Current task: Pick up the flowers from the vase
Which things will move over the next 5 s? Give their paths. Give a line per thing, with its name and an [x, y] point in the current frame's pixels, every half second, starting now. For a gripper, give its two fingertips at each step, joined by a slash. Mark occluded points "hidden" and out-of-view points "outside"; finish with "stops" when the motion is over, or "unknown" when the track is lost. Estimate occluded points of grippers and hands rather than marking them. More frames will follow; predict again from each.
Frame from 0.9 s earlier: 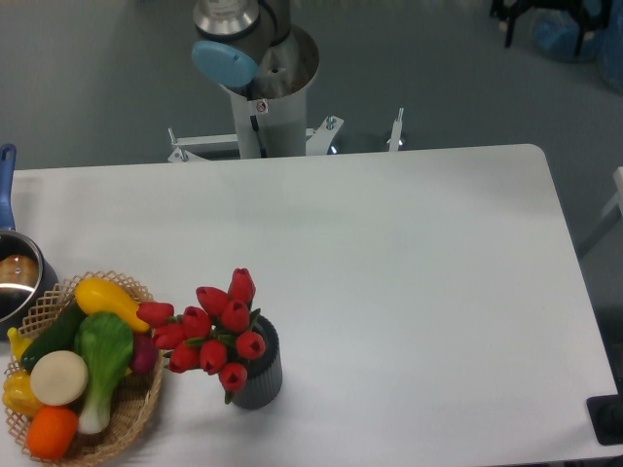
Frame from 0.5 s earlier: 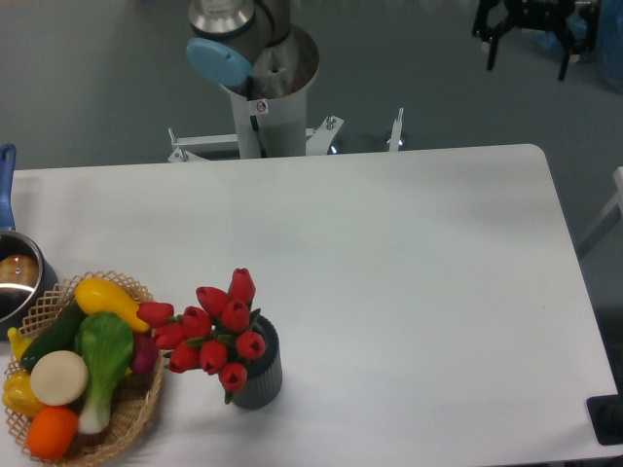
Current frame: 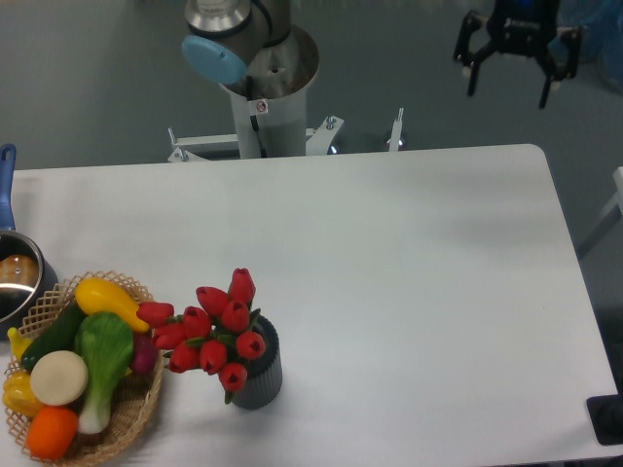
gripper: [543, 101]/[477, 91] [514, 140]/[447, 130] [469, 202]/[403, 183] [402, 253]/[342, 223] [361, 269]/[307, 234] [310, 316]/[265, 274] [293, 327]/[249, 281] [280, 359]/[239, 309] [269, 361]/[230, 311] [254, 360]/[217, 310] [242, 358]/[219, 326]

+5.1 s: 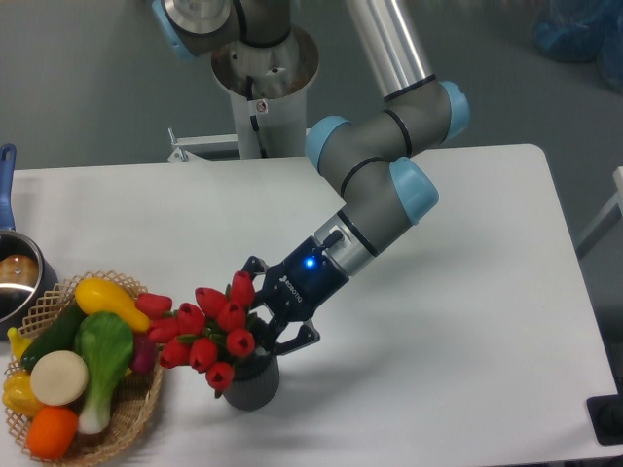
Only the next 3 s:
red tulip bouquet: [201, 331] [204, 333] [199, 310] [194, 288] [185, 261] [189, 225] [263, 210]
gripper: [241, 358]/[222, 331] [239, 354]/[224, 332] [235, 341]/[219, 318] [234, 317]/[216, 294] [216, 294]/[196, 269] [208, 264]/[186, 238] [319, 246]/[291, 224]

